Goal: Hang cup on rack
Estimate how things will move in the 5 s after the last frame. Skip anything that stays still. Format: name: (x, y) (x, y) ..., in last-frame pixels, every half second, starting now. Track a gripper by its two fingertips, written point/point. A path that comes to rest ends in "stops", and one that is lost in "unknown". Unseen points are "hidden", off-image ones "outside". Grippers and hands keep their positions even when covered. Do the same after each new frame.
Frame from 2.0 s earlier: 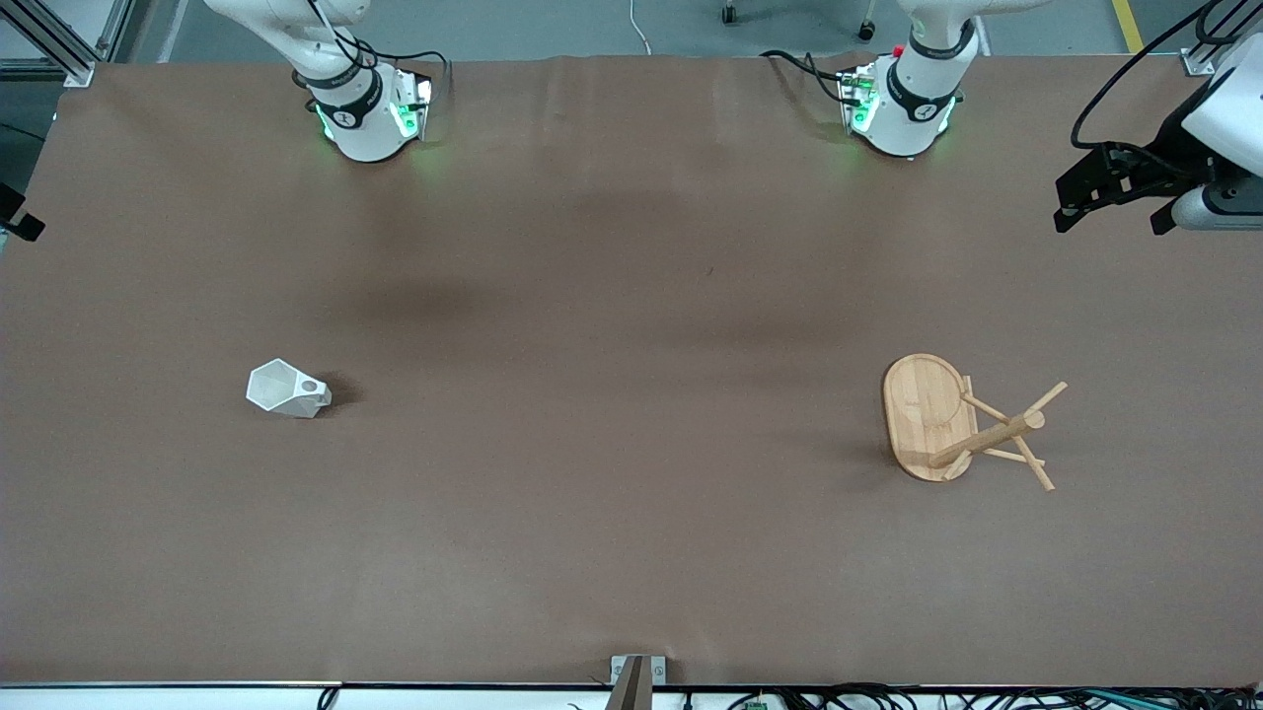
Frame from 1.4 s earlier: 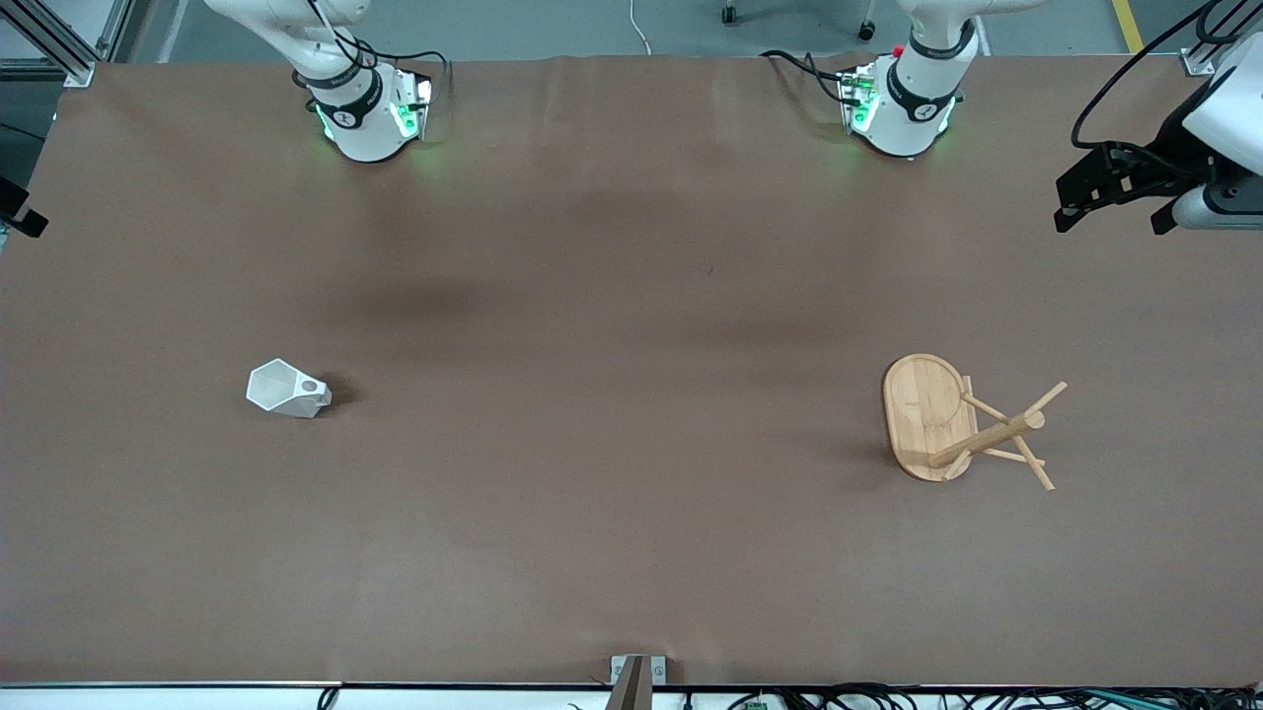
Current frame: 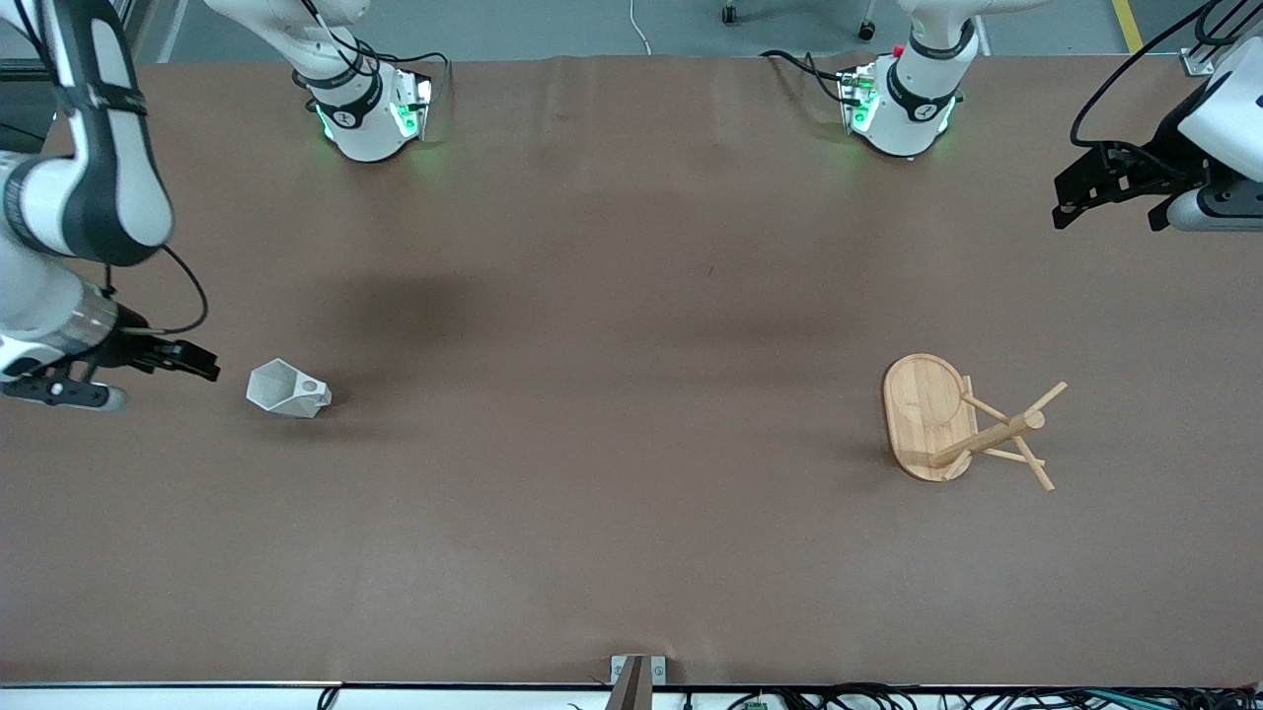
white faceted cup: (288, 389) (288, 389) (286, 389) (284, 390) (275, 387) (270, 370) (352, 332) (470, 283) (517, 239) (542, 209) (555, 205)
robot's left gripper: (1059, 222)/(1147, 224) (1058, 223)/(1147, 224) (1058, 223)/(1146, 224) (1053, 225)/(1141, 227) (990, 210)/(1072, 224) (812, 151)/(884, 198) (687, 138)/(744, 200) (611, 112)/(641, 184) (592, 129)/(612, 201) (580, 146)/(598, 217) (577, 173)/(593, 242)
robot's right gripper: (155, 368)/(213, 375) (213, 388)/(265, 392) (233, 394)/(271, 395) (245, 394)/(269, 395) (261, 390)/(263, 390) (221, 380)/(224, 379) (345, 343)/(346, 342) (481, 291)/(482, 290) (516, 236)/(517, 234) (541, 219)/(543, 217) (552, 215)/(554, 213)

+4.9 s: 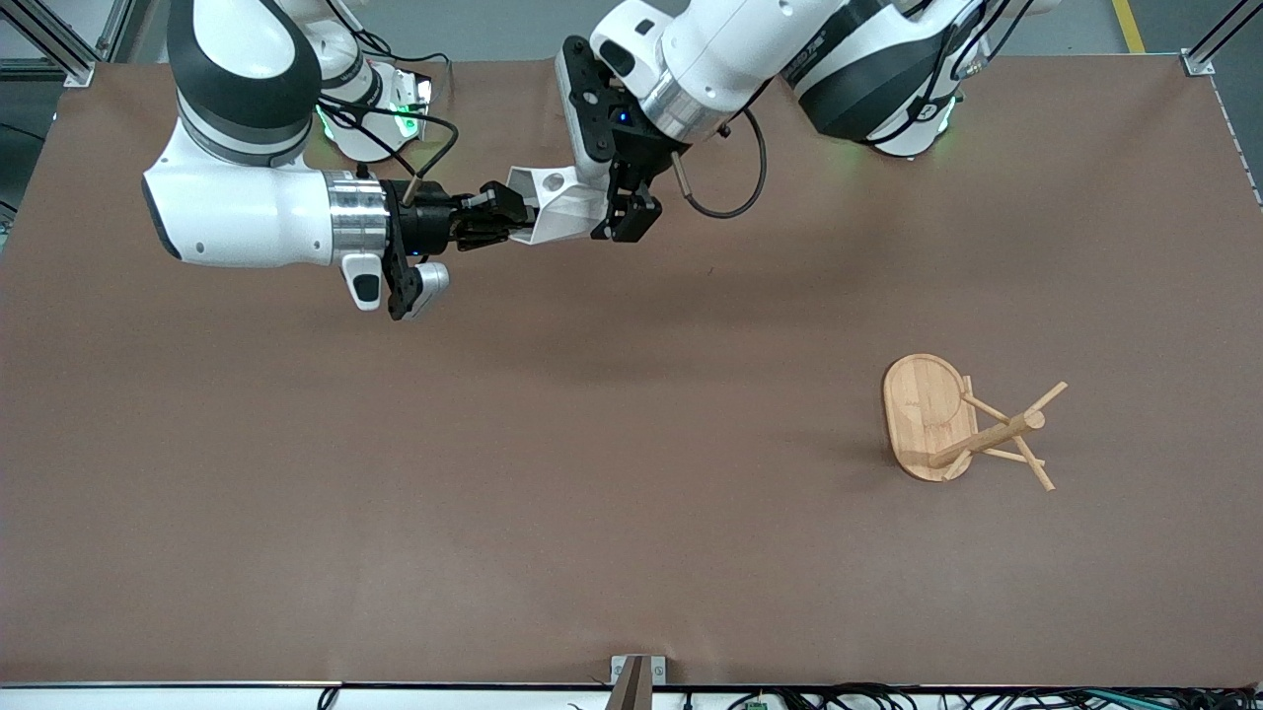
white faceted cup: (556, 205) (551, 205) (547, 205) (561, 230) (605, 291) (667, 340) (730, 372) (783, 386) (836, 400) (879, 385) (910, 386)
robot's left gripper: (581, 163)/(596, 233) (574, 180)/(589, 246) (571, 186)/(582, 237) (584, 207)/(596, 257) (631, 268)/(647, 315) (680, 302)/(707, 345) (739, 331)/(775, 368) (772, 342)/(815, 369) (815, 354)/(862, 373) (856, 347)/(901, 359) (892, 349)/(936, 364)
robot's right gripper: (553, 217)/(555, 215) (548, 215)/(550, 213) (546, 217)/(548, 216) (545, 223)/(551, 217) (473, 252)/(497, 232) (287, 314)/(330, 310) (60, 312)/(136, 318) outside/(49, 252) outside/(33, 244) stops

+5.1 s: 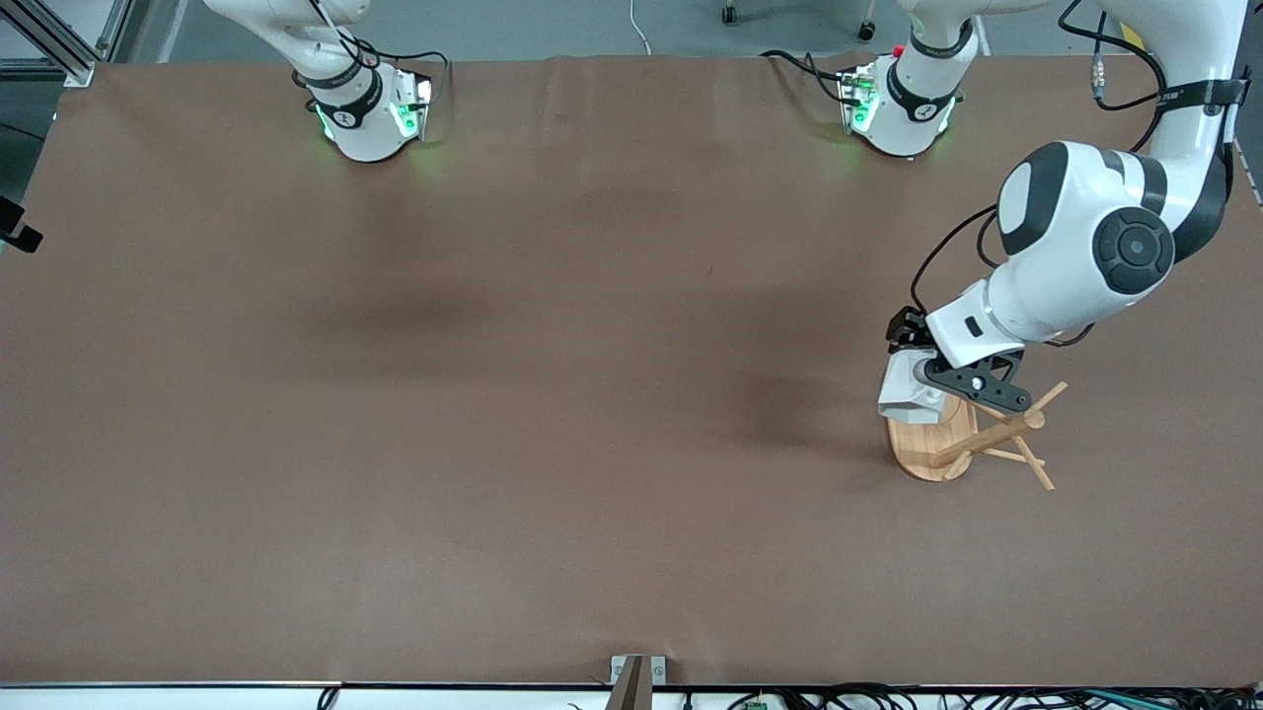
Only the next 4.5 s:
white faceted cup: (914, 387) (925, 392) (937, 397) (949, 402) (945, 422) (943, 420) (942, 419) (955, 424) (966, 427) (967, 430)
robot's left gripper: (895, 349)/(939, 364) (912, 352)/(955, 369) (916, 359)/(960, 375) (929, 364)/(973, 379) (925, 361)/(983, 381) (925, 363)/(985, 383) (926, 363)/(986, 384) (932, 366)/(994, 385) (958, 337)/(1027, 350) (1025, 269)/(1109, 278)

